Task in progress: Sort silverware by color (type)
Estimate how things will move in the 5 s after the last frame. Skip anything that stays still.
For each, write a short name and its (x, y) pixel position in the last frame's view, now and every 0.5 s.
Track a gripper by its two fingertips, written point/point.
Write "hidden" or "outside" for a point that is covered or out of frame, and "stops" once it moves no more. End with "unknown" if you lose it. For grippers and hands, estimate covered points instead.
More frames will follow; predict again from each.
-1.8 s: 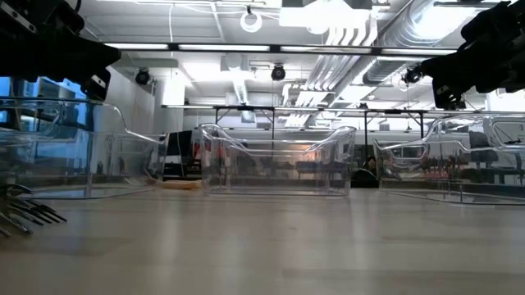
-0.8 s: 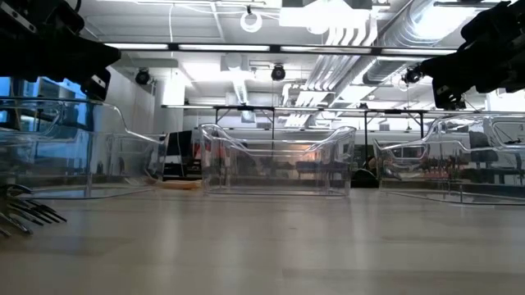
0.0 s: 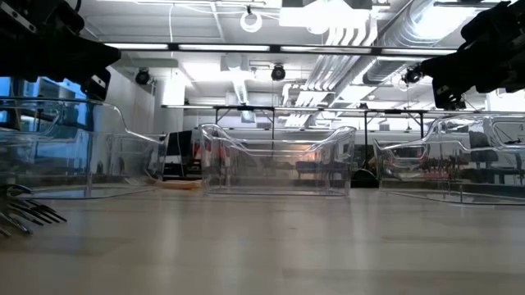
robot's right gripper: (419, 69)/(419, 70) (419, 69)/(419, 69) (419, 70)/(419, 70) (419, 69)/(419, 69) (419, 70)/(419, 70) (419, 70)/(419, 70) (419, 70)/(419, 70) (419, 69)/(419, 69) (419, 69)/(419, 69) (419, 69)/(419, 70) outside

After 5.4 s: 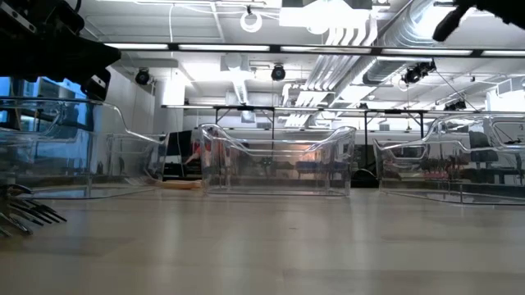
robot's left gripper: (120, 57)/(120, 57) (120, 57)/(120, 57) (120, 57)/(120, 57) (130, 30)/(130, 30) outside outside outside outside outside outside outside

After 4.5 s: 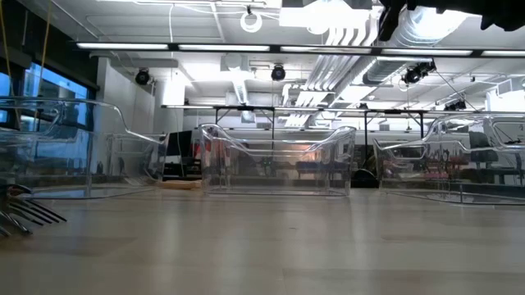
copper-colored utensil: hidden hidden hidden hidden hidden hidden hidden hidden hidden (117, 18) (149, 18)
robot's left gripper: outside outside outside outside outside outside outside outside outside (28, 2)/(28, 2) outside
robot's right gripper: outside outside outside (346, 4)/(346, 4) (346, 4)/(346, 4) (346, 8)/(346, 8) (346, 11)/(346, 11) (346, 11)/(346, 11) (346, 11)/(346, 11) (346, 11)/(346, 11) outside

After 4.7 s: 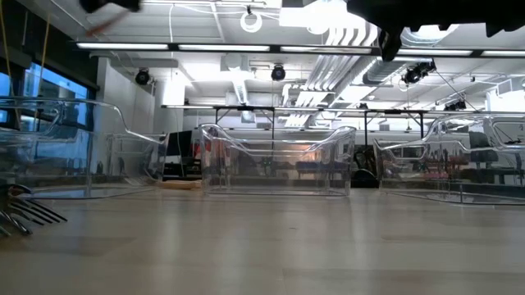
copper-colored utensil: (117, 18) (170, 18) (223, 17) (224, 17) (227, 19) (246, 23) (278, 25) (278, 25) (280, 23) (318, 31) (367, 41)
robot's left gripper: (150, 11)/(150, 11) (218, 4)/(218, 4) (228, 10)/(228, 10) (228, 9)/(228, 9) (228, 9)/(228, 9) (253, 24)/(253, 24) (282, 18)/(282, 18) (281, 19)/(281, 19) (280, 25)/(281, 20) (228, 24)/(229, 10) (198, 12)/outside
robot's right gripper: (346, 7)/(346, 7) outside outside outside outside/(305, 16) outside/(284, 14) outside/(275, 21) (273, 6)/(274, 10) (274, 7)/(274, 8) (307, 21)/(307, 21) (358, 26)/(358, 26)

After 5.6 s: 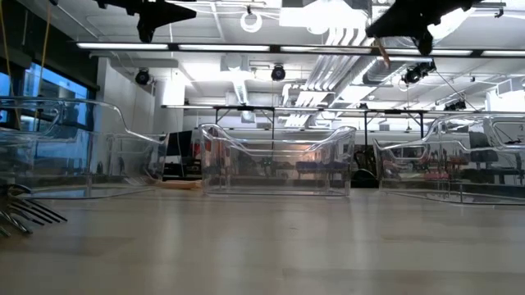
copper-colored utensil: (381, 46) (427, 112) (450, 152) (469, 185) (468, 191) stops
robot's right gripper: (368, 38)/(368, 38) (421, 117)/(421, 117) (444, 171)/(444, 171) (451, 185)/(451, 185) (448, 185)/(455, 186) (412, 132)/(428, 138) (352, 8)/(353, 29) (348, 4)/(347, 23) outside/(349, 16) (462, 25)/(488, 49) outside

